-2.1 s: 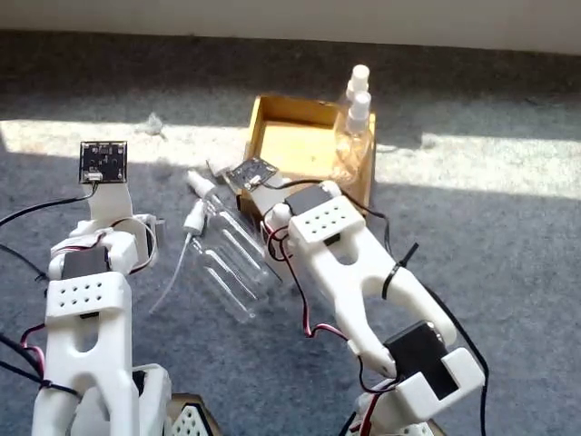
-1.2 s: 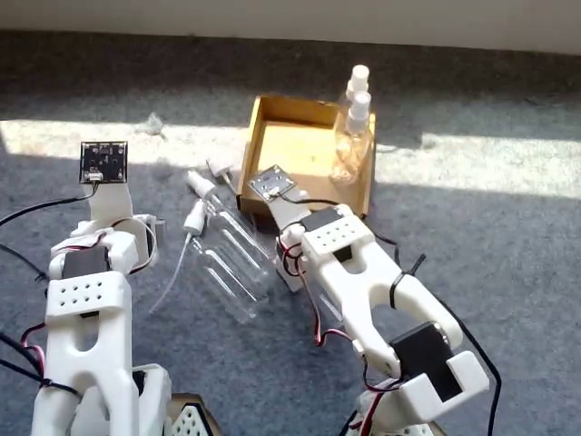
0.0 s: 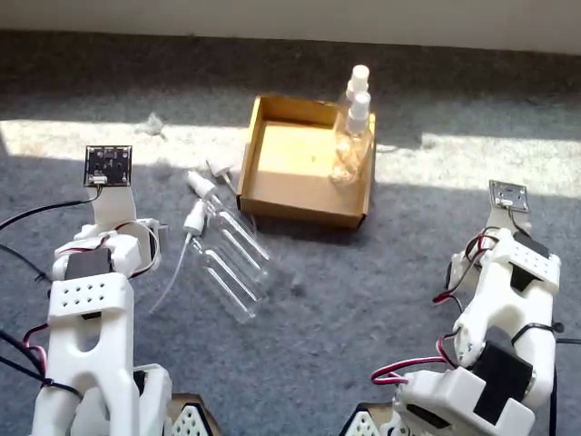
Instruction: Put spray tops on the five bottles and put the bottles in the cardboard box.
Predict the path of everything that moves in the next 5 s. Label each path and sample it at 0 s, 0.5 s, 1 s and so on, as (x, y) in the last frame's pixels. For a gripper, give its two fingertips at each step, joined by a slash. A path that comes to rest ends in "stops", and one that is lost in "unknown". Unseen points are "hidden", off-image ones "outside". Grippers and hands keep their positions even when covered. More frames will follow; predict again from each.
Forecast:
left gripper: (125, 251)/(164, 249) (125, 251)/(164, 249) (125, 251)/(164, 249) (125, 251)/(164, 249) (125, 251)/(164, 249) (125, 251)/(164, 249) (124, 245)/(163, 243) (117, 217)/(159, 216) (111, 189)/(155, 188) (110, 170)/(155, 170) (133, 183)/(171, 189)
right gripper: (448, 288)/(478, 299) (466, 275)/(497, 287) (456, 271)/(487, 281) (448, 268)/(479, 277) (448, 272)/(479, 281) (444, 280)/(477, 289) (442, 277)/(475, 285) (434, 261)/(469, 264) (425, 245)/(463, 244) (414, 236)/(454, 230) (394, 255)/(433, 248)

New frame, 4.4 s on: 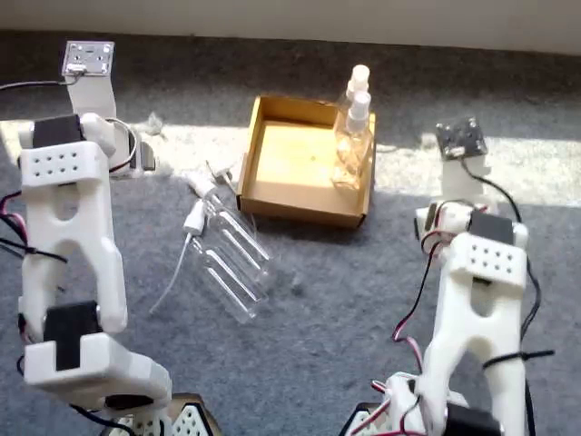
clear plastic bottle: hidden hidden (392, 292) (392, 294) (391, 294) (365, 286) (307, 277) (305, 280) (308, 282) (320, 275) (320, 274)
white spray top with tube: (187, 240) (187, 240) (187, 240) (187, 241) (175, 238) hidden (143, 182) (205, 165) (247, 172) (284, 184) (277, 175)
left gripper: (105, 167)/(152, 166) (129, 181)/(167, 186) (152, 194)/(183, 205) (172, 207)/(198, 221) (170, 211)/(190, 221) (106, 171)/(127, 178) (134, 156)/(163, 163) (188, 135)/(225, 129) (227, 142)/(264, 138) (263, 154)/(300, 151) (255, 144)/(294, 144)
right gripper: (418, 233)/(458, 227) (398, 251)/(438, 244) (378, 270)/(417, 261) (370, 280)/(408, 269) (369, 281)/(408, 270) (343, 275)/(379, 260) (282, 264)/(315, 245) (281, 263)/(307, 242) (284, 265)/(310, 243) (295, 258)/(323, 238) (297, 257)/(325, 238)

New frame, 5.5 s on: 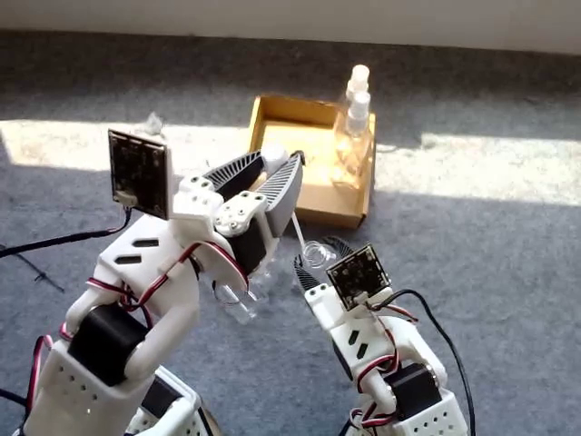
clear plastic bottle: (320, 274) (320, 274) (327, 272) (330, 272) (330, 273) (332, 272) (356, 256) (372, 203) (371, 165) (363, 169) (359, 171)
white spray top with tube: (283, 184) (294, 204) (310, 229) (319, 243) (322, 246) (325, 246) (350, 228) (368, 170) (370, 132) (369, 138) (364, 140)
left gripper: (263, 153)/(300, 153) (278, 178)/(311, 179) (296, 204)/(326, 209) (306, 217)/(336, 225) (302, 209)/(337, 223) (293, 193)/(335, 215) (251, 165)/(301, 189) (200, 187)/(249, 201) (174, 216)/(221, 223) stops
right gripper: (297, 257)/(325, 238) (297, 257)/(325, 238) (304, 255)/(333, 235) (307, 256)/(338, 237) (306, 256)/(338, 237) (307, 253)/(340, 235) (328, 231)/(365, 217) (347, 169)/(387, 162) (351, 126)/(391, 123) (347, 133)/(383, 138) (343, 137)/(379, 141)

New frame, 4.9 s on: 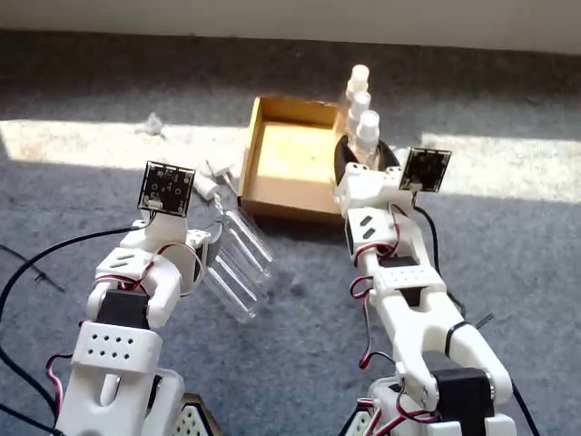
clear plastic bottle: (360, 170) (356, 176) (355, 177) (356, 177) (357, 177) (356, 180) (354, 184) (353, 188) stops
white spray top with tube: (365, 139) (360, 146) (360, 147) (361, 147) (363, 146) hidden hidden hidden hidden (358, 173) (358, 173)
left gripper: (174, 216)/(221, 223) (174, 216)/(221, 223) (174, 216)/(221, 223) (174, 216)/(221, 223) (174, 216)/(221, 223) (174, 216)/(221, 223) (174, 216)/(221, 223) (174, 216)/(221, 223) (170, 217)/(217, 222) (147, 220)/(192, 222) (50, 232)/(88, 226)
right gripper: (344, 136)/(379, 141) (341, 142)/(375, 144) (341, 142)/(375, 144) (342, 142)/(376, 144) (343, 141)/(377, 144) (344, 136)/(380, 138) (345, 130)/(384, 130) (346, 124)/(389, 122) (350, 70)/(398, 68) (331, 57)/(380, 51) (214, 207)/(256, 182)

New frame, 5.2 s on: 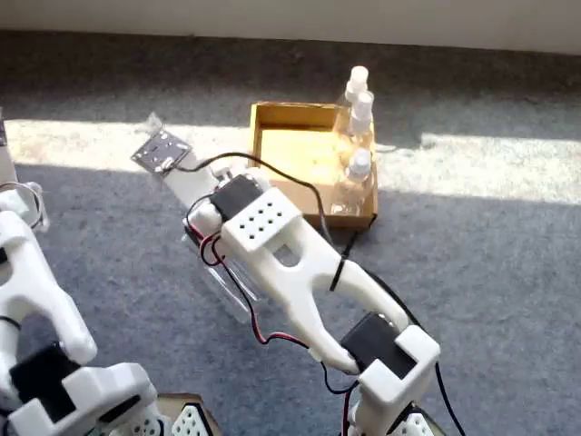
clear plastic bottle: hidden (244, 242) (244, 242) hidden hidden hidden (323, 245) (475, 246) hidden hidden hidden
clear plastic bottle: (227, 282) (227, 282) (227, 282) (226, 283) (226, 293) (227, 301) stops
left gripper: (7, 229)/(45, 218) (0, 231)/(33, 218) (0, 231)/(33, 218) (0, 231)/(33, 218) (0, 231)/(33, 218) (0, 230)/(34, 218) (6, 225)/(45, 214) (65, 217)/(111, 220) (113, 254)/(158, 261) (130, 265)/(175, 271) (129, 254)/(174, 259)
right gripper: (203, 247)/(239, 218) (194, 256)/(227, 228) (208, 243)/(243, 216) (217, 249)/(252, 222) (222, 252)/(251, 229) (235, 245)/(263, 226) (296, 227)/(330, 211) (456, 241)/(491, 247) (460, 278)/(492, 288) (459, 286)/(489, 298) (461, 273)/(492, 284)

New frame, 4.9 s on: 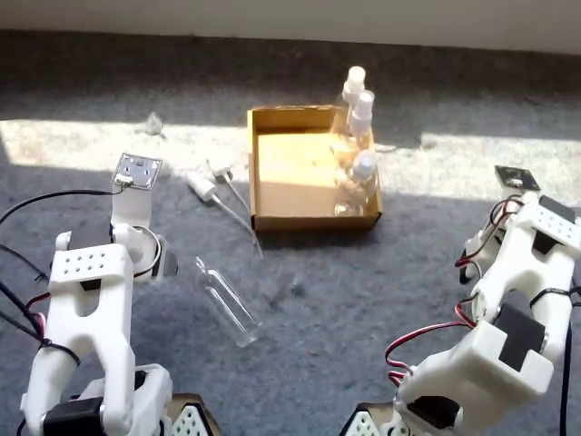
clear plastic bottle: hidden hidden hidden (405, 268) (399, 268) (388, 268) (373, 265) (343, 262) (313, 260) (309, 270) (305, 279)
white spray top with tube: (228, 181) (228, 181) (228, 181) (228, 181) (226, 183) (207, 167) (162, 125) (165, 142) (214, 145) (255, 150) (288, 156)
white spray top with tube: (216, 200) (216, 200) (216, 200) (216, 200) (216, 200) (211, 203) (199, 213) stops
left gripper: (132, 264)/(176, 271) (120, 212)/(167, 212) (131, 178)/(177, 171) (176, 159)/(217, 146) (197, 160)/(228, 149) (186, 147)/(210, 138) (138, 105)/(162, 97) (137, 110)/(172, 101) (186, 98)/(231, 90) (229, 107)/(271, 99) (265, 115)/(304, 108)
right gripper: (463, 281)/(493, 293) (455, 241)/(491, 247) (438, 237)/(480, 236) (393, 249)/(432, 240) (375, 255)/(413, 243) (364, 256)/(401, 242) (349, 252)/(385, 236) (318, 247)/(352, 230) (289, 243)/(320, 224) (283, 255)/(316, 233) (278, 264)/(312, 241)

